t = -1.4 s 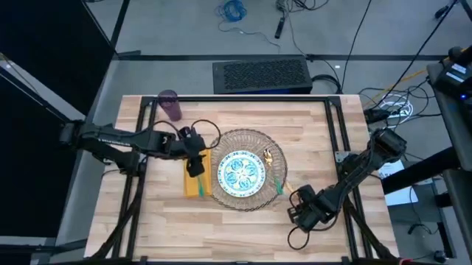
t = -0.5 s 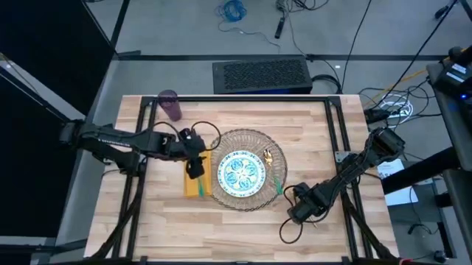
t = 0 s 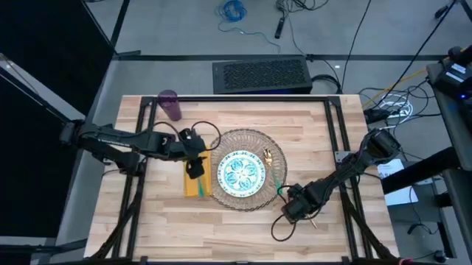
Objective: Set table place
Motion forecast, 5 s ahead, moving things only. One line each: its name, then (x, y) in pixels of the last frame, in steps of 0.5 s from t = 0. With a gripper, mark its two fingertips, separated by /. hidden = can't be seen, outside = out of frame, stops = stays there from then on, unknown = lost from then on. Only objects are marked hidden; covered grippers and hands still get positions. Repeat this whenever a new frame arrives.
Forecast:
wooden chopsticks: (302, 205) (294, 191) (286, 177) (281, 171) (278, 169) stops
left gripper: (198, 166)/(198, 155) (198, 167)/(198, 155) (199, 167)/(199, 155) (200, 168)/(200, 157) (201, 169)/(201, 159) (198, 166)/(199, 155) (186, 151)/(188, 139) (175, 137)/(178, 124) (165, 124)/(170, 110) (168, 112)/(175, 97) (169, 109)/(177, 93)
right gripper: (297, 202)/(300, 199) (290, 189)/(293, 186) (283, 175)/(286, 173) (279, 170)/(282, 168) (277, 169)/(280, 167) (272, 169)/(276, 164) (260, 165)/(259, 149) (248, 160)/(243, 134) (238, 148)/(232, 113) (240, 127)/(242, 95) (242, 124)/(246, 93)

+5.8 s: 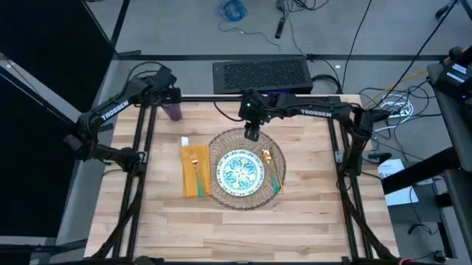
purple plastic cup: (170, 105) (172, 107) (173, 108) (177, 107) (181, 106) (193, 102) (209, 100) (233, 111) (257, 123) (250, 118) (255, 114)
left gripper: (167, 110)/(178, 94) (170, 110)/(178, 98) (170, 110)/(179, 99) (175, 111)/(184, 99) (180, 112)/(188, 99) (193, 108)/(200, 94) (209, 106)/(216, 92) (232, 117)/(239, 104) (254, 129)/(263, 116) (248, 124)/(256, 111) (254, 120)/(262, 106)
right gripper: (244, 121)/(249, 92) (245, 122)/(250, 93) (244, 121)/(249, 92) (245, 122)/(251, 93) (247, 123)/(252, 93) (257, 120)/(262, 91) (271, 119)/(276, 90) (292, 130)/(293, 101) (313, 142)/(311, 113) (286, 136)/(290, 104) (279, 131)/(289, 98)

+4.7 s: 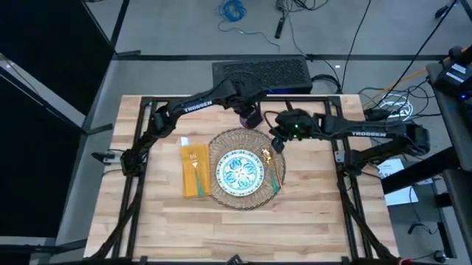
purple plastic cup: (251, 116) (259, 112) (266, 112) (271, 116) (273, 120) (274, 125) (273, 129) (270, 132) (274, 124) (280, 116) (282, 115)
left gripper: (249, 122)/(257, 109) (257, 119)/(265, 105) (265, 119)/(272, 105) (269, 123)/(276, 109) (271, 126)/(278, 112) (272, 131)/(280, 117) (271, 135)/(279, 121) (267, 137)/(276, 124) (271, 130)/(280, 116) (271, 124)/(280, 104) (264, 126)/(272, 103)
right gripper: (280, 132)/(287, 101) (279, 130)/(291, 95) (279, 127)/(294, 92) (281, 126)/(295, 92) (282, 128)/(295, 94) (283, 132)/(295, 99) (286, 133)/(299, 99) (291, 132)/(304, 96) (290, 136)/(302, 102) (288, 149)/(298, 116) (293, 141)/(302, 108)

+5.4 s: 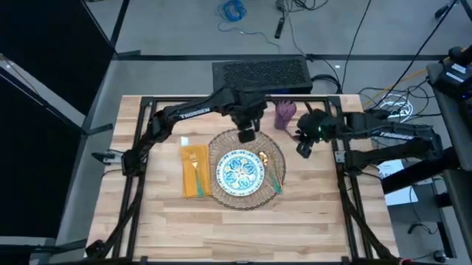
purple plastic cup: (284, 115) (284, 115) (284, 116) (283, 119) (282, 123) (281, 126) (283, 126) stops
left gripper: (259, 128)/(266, 102) (230, 138)/(235, 115) (206, 147)/(209, 126) (202, 148)/(205, 129) (199, 150)/(201, 132) (196, 151)/(199, 135) (198, 151)/(200, 135) (199, 151)/(201, 135) (201, 151)/(204, 135) (201, 154)/(204, 138) (196, 156)/(198, 140)
right gripper: (296, 134)/(305, 102) (287, 126)/(298, 102) (280, 121)/(291, 103) (279, 124)/(290, 108) (278, 126)/(289, 112) (277, 131)/(288, 116) (278, 140)/(285, 121) (279, 150)/(282, 126) (278, 162)/(279, 137) (269, 177)/(276, 164) (267, 176)/(277, 169)

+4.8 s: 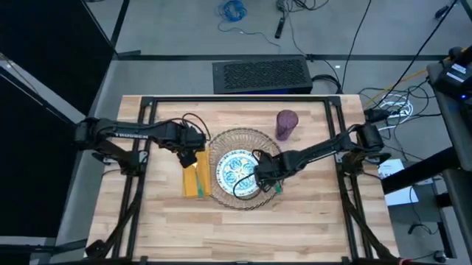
gold spoon with green handle: (271, 173) (270, 172) (269, 169) (267, 166) stops
right gripper: (268, 177)/(278, 169) (267, 174)/(277, 169) (266, 172)/(275, 167) (266, 170)/(273, 166) (267, 170)/(274, 166) (274, 176)/(282, 171) (279, 181)/(287, 175) (279, 181)/(287, 176) (273, 182)/(280, 178) (271, 177)/(279, 172) (271, 168)/(279, 164)

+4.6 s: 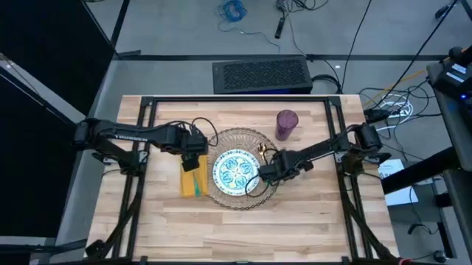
left gripper: (196, 160)/(198, 144) (197, 160)/(199, 144) (197, 160)/(199, 144) (197, 160)/(199, 144) (197, 160)/(199, 144) (197, 160)/(199, 144) (197, 160)/(199, 144) (197, 160)/(199, 144) (194, 156)/(196, 141) (182, 139)/(183, 129) (159, 139)/(159, 129)
right gripper: (271, 175)/(279, 171) (271, 167)/(279, 162) (271, 166)/(279, 162) (270, 164)/(278, 160) (269, 162)/(277, 157) (269, 155)/(277, 151) (269, 155)/(276, 151) (268, 154)/(276, 150) (266, 153)/(272, 142) (261, 149)/(257, 111) (296, 152)/(294, 133)

